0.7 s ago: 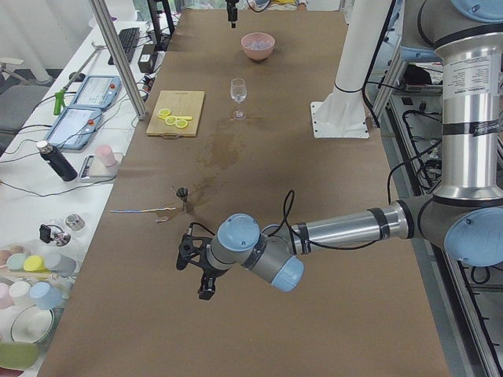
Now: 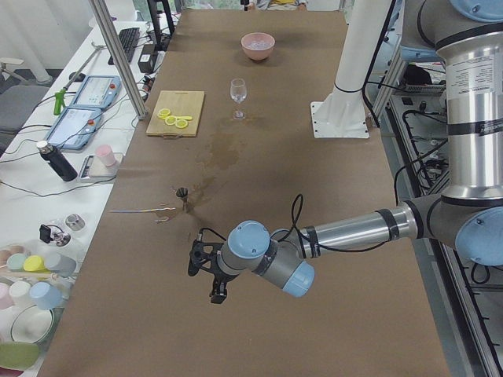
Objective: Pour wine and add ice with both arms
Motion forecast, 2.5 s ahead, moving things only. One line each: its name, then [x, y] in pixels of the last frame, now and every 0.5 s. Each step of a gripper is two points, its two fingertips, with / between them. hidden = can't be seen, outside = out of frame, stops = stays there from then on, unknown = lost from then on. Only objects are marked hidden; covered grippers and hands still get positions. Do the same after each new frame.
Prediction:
robot's left gripper: [213, 295]/[217, 266] [219, 278]/[220, 250] [231, 256]/[230, 230] [231, 252]/[231, 225] [227, 257]/[233, 232] [224, 250]/[232, 225]

